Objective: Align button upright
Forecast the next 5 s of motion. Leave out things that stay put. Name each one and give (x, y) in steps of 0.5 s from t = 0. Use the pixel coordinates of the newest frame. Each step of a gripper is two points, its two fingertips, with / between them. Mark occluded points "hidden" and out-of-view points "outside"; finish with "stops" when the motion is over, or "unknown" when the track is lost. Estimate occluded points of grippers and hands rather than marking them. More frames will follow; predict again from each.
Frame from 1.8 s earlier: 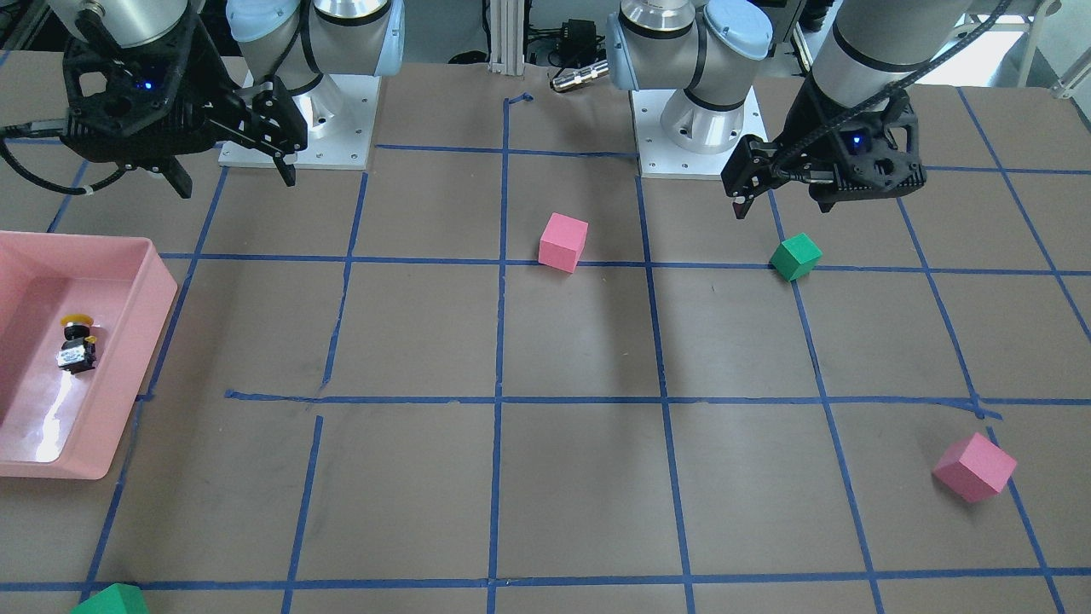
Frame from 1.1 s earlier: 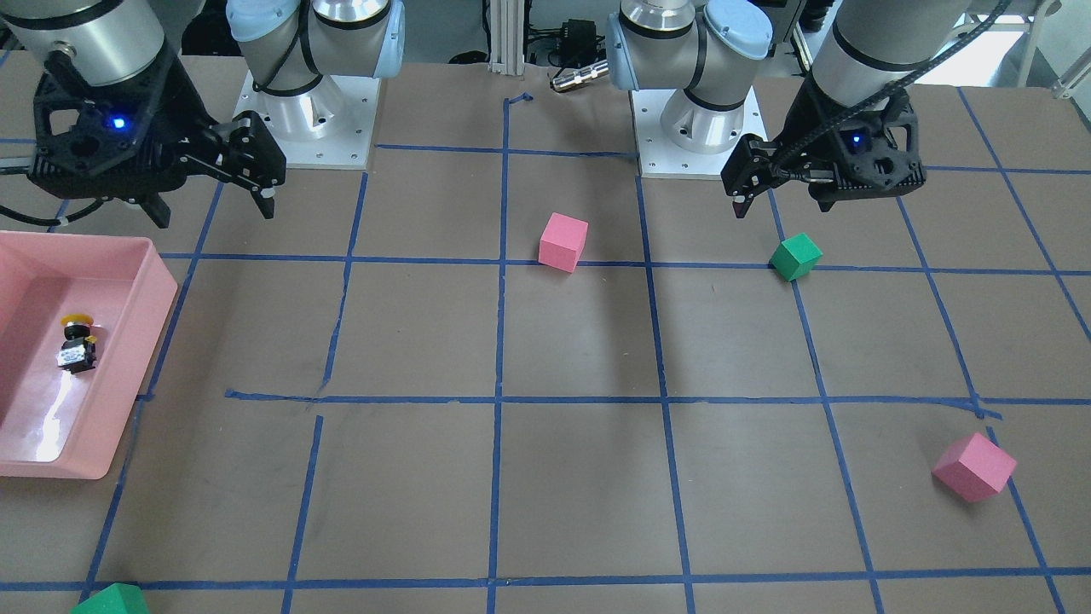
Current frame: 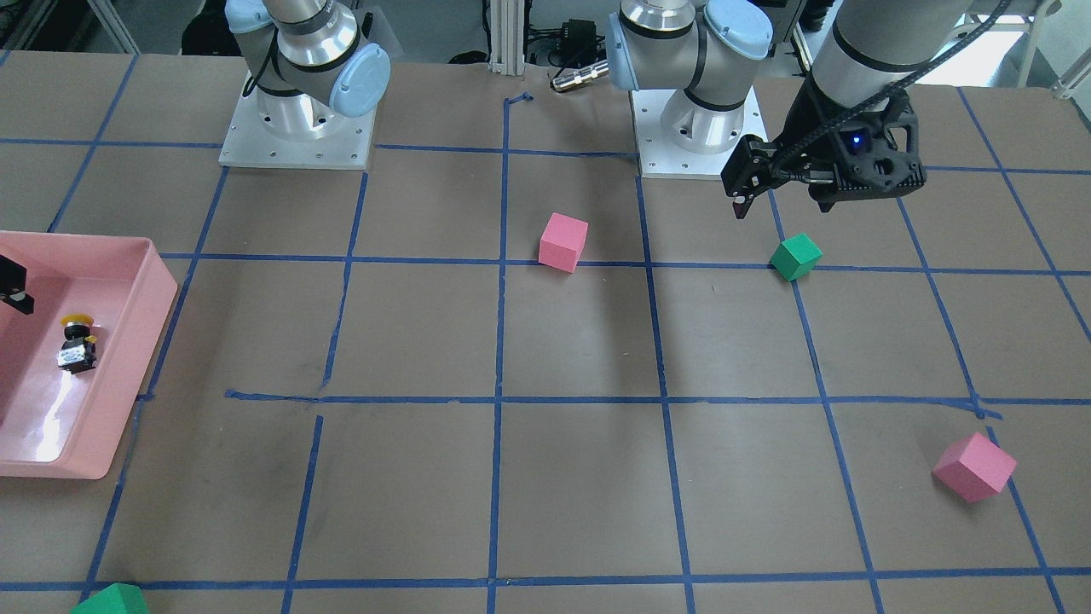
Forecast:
robot's right gripper: (29, 309)/outside (55, 311)/outside (52, 308)/outside (56, 320)/outside (63, 336)/outside (74, 339)/(6, 362) (81, 337)/(14, 359) (76, 342)/(7, 364) (82, 346)/(14, 367) (81, 348)/(12, 368) (65, 351)/outside

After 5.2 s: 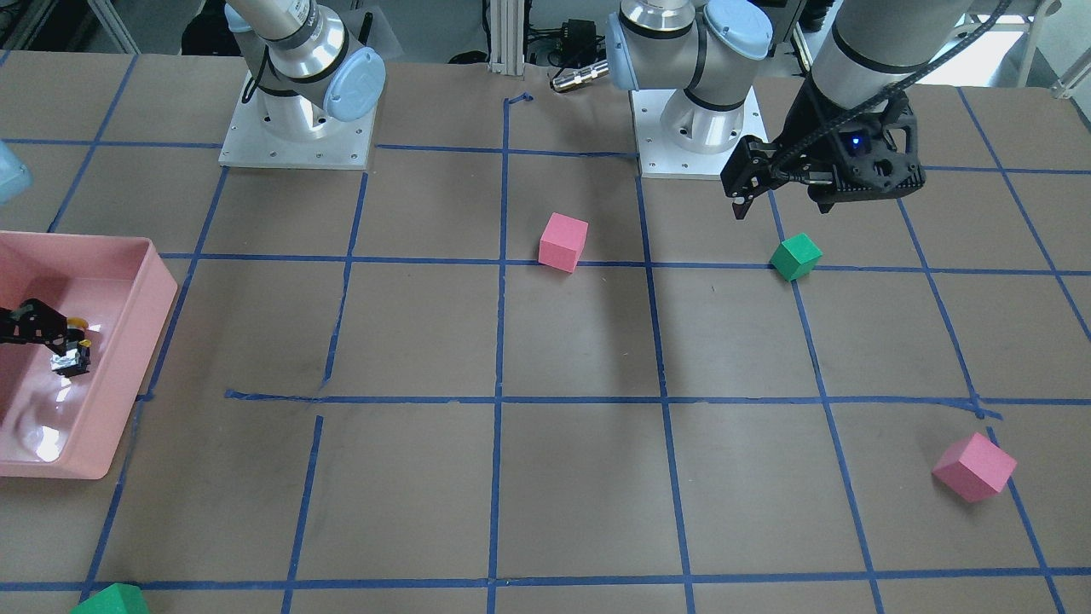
robot's right gripper: (61, 353)/outside (59, 354)/outside (64, 353)/outside (82, 349)/(13, 370) (95, 347)/(29, 367) (99, 345)/(34, 366) (108, 342)/(44, 363) (105, 347)/(48, 366) (88, 354)/(59, 364) (19, 344)/outside (41, 341)/(2, 356)

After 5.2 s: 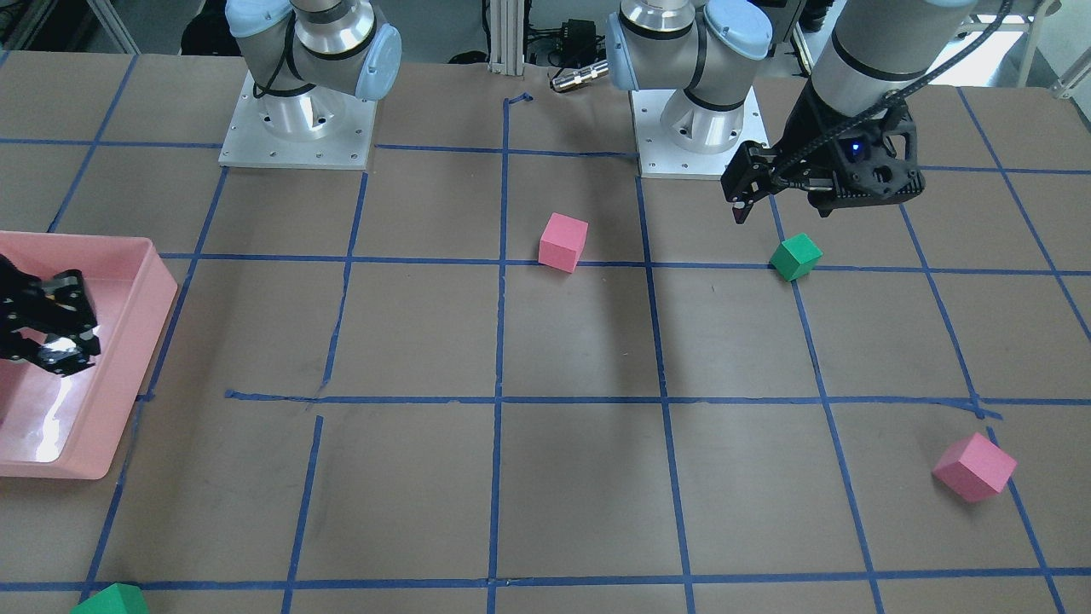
yellow-capped black push button: (61, 346) hidden hidden hidden hidden hidden hidden hidden (506, 384) stops
robot's left gripper: (817, 211)/(740, 218) (817, 211)/(741, 218) (817, 211)/(741, 218) (820, 212)/(743, 219) (820, 217)/(744, 224) (823, 219)/(746, 226) (819, 208)/(743, 216) (809, 212)/(735, 219) (764, 245)/(693, 248) (658, 306)/(591, 303) (593, 338)/(529, 332)
robot's right gripper: (99, 348)/(61, 362) (316, 371)/(280, 377) (471, 382)/(441, 383) (514, 389)/(486, 389) (521, 395)/(494, 396) (521, 394)/(494, 395) (532, 389)/(483, 392) (468, 382)/(397, 387) (317, 296)/(230, 298) (277, 196)/(180, 195) (310, 194)/(216, 195)

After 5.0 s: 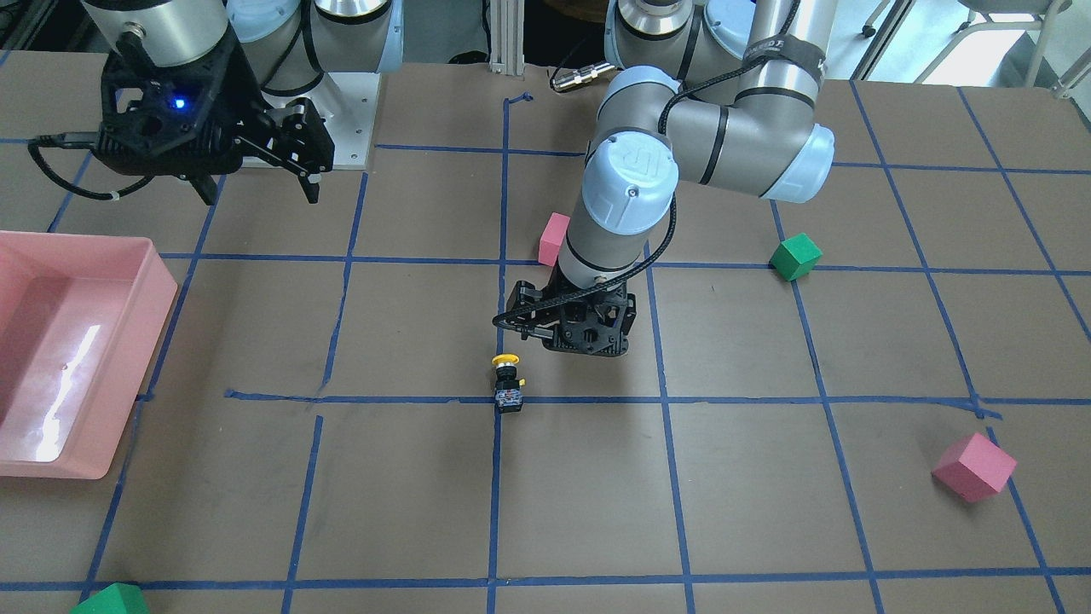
yellow-capped black push button: (506, 384) (506, 384) (506, 383) (505, 383) (504, 381) (497, 368) (490, 355) (490, 351) (496, 354) stops
robot's left gripper: (591, 339)/(527, 333) (560, 351)/(500, 343) (546, 367)/(488, 358) (533, 371)/(482, 363) (517, 368)/(496, 366) (508, 339)/(488, 343) (484, 331)/(469, 344) (480, 333)/(470, 350) (488, 338)/(481, 357) stops
robot's right gripper: (311, 196)/(218, 198) (317, 216)/(228, 218) (316, 217)/(227, 218) (316, 219)/(228, 220) (319, 222)/(231, 224) (317, 227)/(229, 229) (318, 227)/(230, 229) (320, 228)/(233, 230) stops

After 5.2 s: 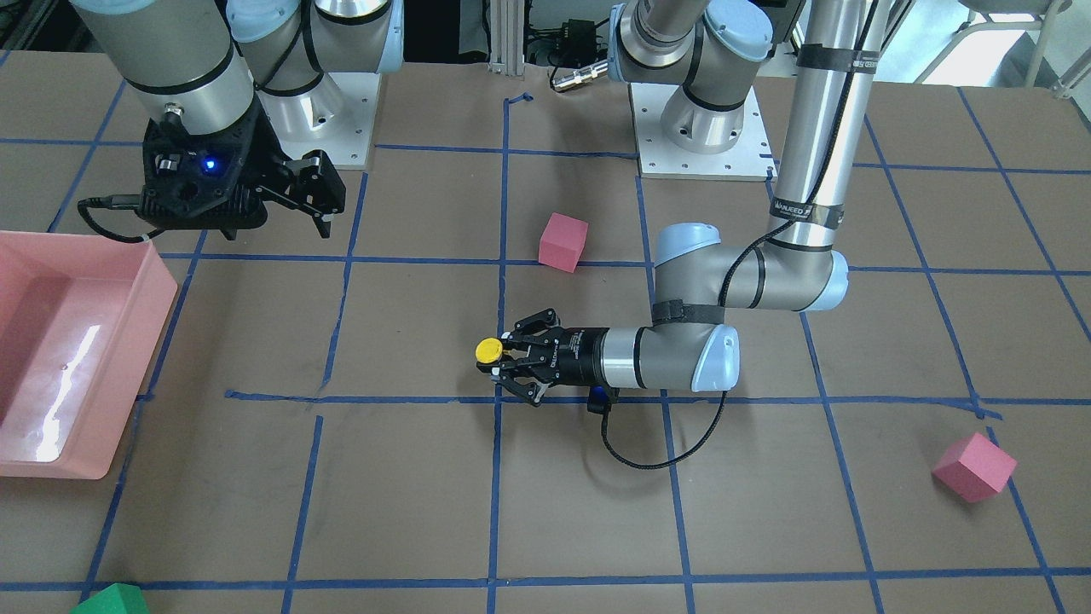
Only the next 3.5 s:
robot's left gripper: (484, 343)/(478, 363) (488, 345)/(482, 367) (507, 337)/(495, 392) (532, 352)/(522, 414) (592, 367)/(581, 425) (698, 368)/(659, 404) (821, 301)/(752, 318) (841, 231)/(763, 236)

